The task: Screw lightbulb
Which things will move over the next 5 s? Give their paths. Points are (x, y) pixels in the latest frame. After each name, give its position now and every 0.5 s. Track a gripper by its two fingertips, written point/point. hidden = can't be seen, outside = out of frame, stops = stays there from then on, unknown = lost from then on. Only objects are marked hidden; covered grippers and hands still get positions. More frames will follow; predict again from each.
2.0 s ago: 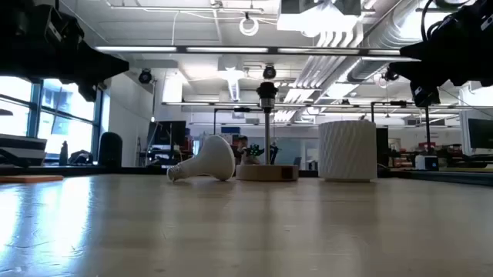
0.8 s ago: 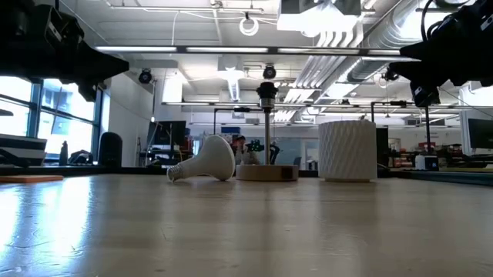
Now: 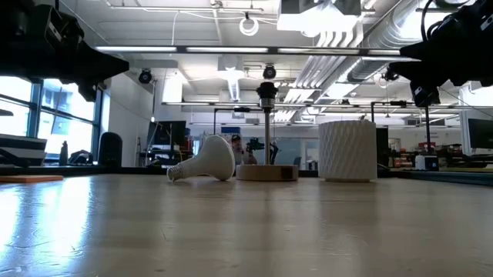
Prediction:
lamp with round wooden base: (267, 137) (267, 137) (267, 137) (267, 137) (267, 137) (267, 137) (266, 137) (264, 137) (264, 121) (266, 116) (268, 124)
robot's left gripper: (130, 67)/(130, 67) (130, 67)/(130, 67) (130, 66)/(130, 66) (133, 68)/(133, 68) (132, 56)/(132, 56) (132, 57)/(132, 57) (131, 65)/(131, 65) stops
robot's right gripper: (399, 57)/(390, 69) (399, 57)/(390, 70) (399, 57)/(390, 69) (381, 28)/(377, 42) (296, 80)/(300, 88) (278, 114)/(284, 114) (259, 126)/(269, 129) (259, 129)/(262, 130) (262, 114)/(263, 114) (267, 114)/(268, 114) (269, 116)/(271, 117)

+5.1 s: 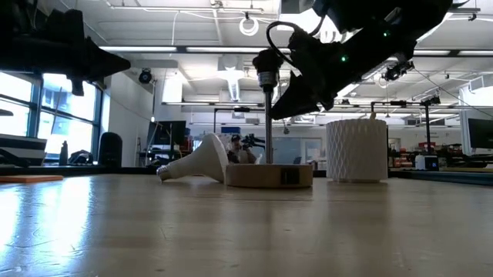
white light bulb: (199, 161) (195, 161) (195, 161) (195, 161) (195, 161) (195, 161) (200, 158) (185, 144) (181, 121) (216, 93) (237, 155)
robot's left gripper: (132, 65)/(132, 65) (133, 68)/(133, 68) (132, 93)/(132, 93) (129, 138)/(130, 135) (154, 157)/(156, 159) (183, 175)/(185, 179) (195, 183)/(197, 184) (185, 188)/(188, 188) (176, 144)/(179, 141) (210, 148)/(214, 137) (235, 187)/(246, 183)
robot's right gripper: (270, 115)/(274, 116) (315, 78)/(319, 83) (350, 85)/(352, 88) (341, 114)/(344, 115) (340, 111)/(342, 114) (345, 114)/(344, 118) (348, 112)/(348, 117) (363, 121)/(363, 126) (359, 158)/(367, 164) (352, 194)/(361, 193) (405, 191)/(403, 189)

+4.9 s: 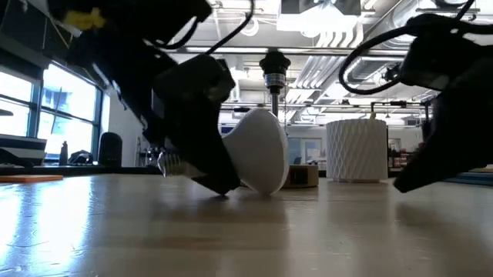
white light bulb: (235, 154) (246, 157) (240, 158) (239, 157) (269, 127) (298, 10) (302, 2) (303, 2) (302, 1) (301, 2) hidden
robot's left gripper: (228, 189)/(237, 185) (215, 169)/(225, 162) (191, 147)/(200, 140) (195, 190)/(210, 197) (259, 155)/(267, 152) (328, 10)/outside (332, 1)/outside (333, 1)/outside outside (330, 9)/outside (310, 57)/(320, 33)
robot's right gripper: (396, 188)/(395, 186) (373, 151)/(374, 163) (343, 149)/(336, 187) (345, 96)/(321, 164) (366, 136)/(360, 165) (341, 7)/(335, 52) outside/(315, 2) outside outside outside outside

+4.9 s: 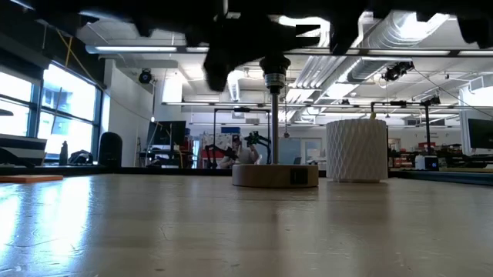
white light bulb: hidden hidden hidden hidden (306, 13) (321, 14) (336, 12) hidden hidden hidden (271, 2)
lamp with round wooden base: (275, 126) (275, 126) (275, 126) (275, 126) (275, 126) (275, 126) (273, 126) (274, 122) (279, 115) stops
robot's left gripper: (319, 37)/(330, 11) (261, 143)/(267, 138) (242, 136)/(243, 131) (224, 79)/(228, 74) (230, 103)/(239, 98) (268, 103)/(279, 99) (270, 85)/(284, 79) (283, 82)/(292, 77) (299, 64)/(305, 55) (292, 75)/(299, 66) (260, 68)/(265, 58)
robot's right gripper: outside outside outside outside outside/(295, 8) (314, 33)/(313, 42) (326, 14)/(322, 26) (329, 3)/(325, 17) outside outside outside

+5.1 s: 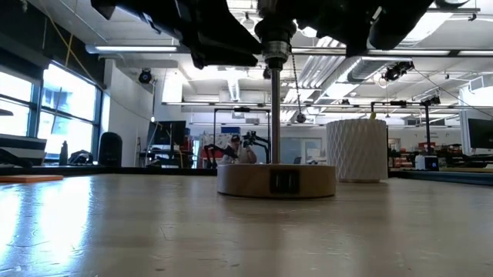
robot's left gripper: (256, 62)/(260, 51) (243, 65)/(248, 56) (237, 48)/(242, 39) (225, 25)/(230, 17) (228, 18)/(235, 9) (228, 14)/(236, 5) (230, 13)/(238, 5) (230, 18)/(240, 10) (230, 20)/(239, 12) (230, 19)/(239, 11) outside
robot's right gripper: outside outside outside outside/(261, 0) outside outside/(265, 8) outside/(265, 10) outside/(257, 3) outside/(257, 7) (258, 7)/(258, 19) (258, 15)/(258, 26)

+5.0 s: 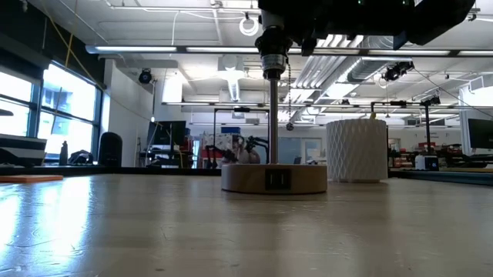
robot's right gripper: (258, 15)/(258, 26) (258, 16)/(258, 27) (262, 8)/(262, 25) (271, 3)/(267, 22) outside/(274, 19) (296, 4)/(291, 22) outside/(296, 14) outside/(296, 17) stops

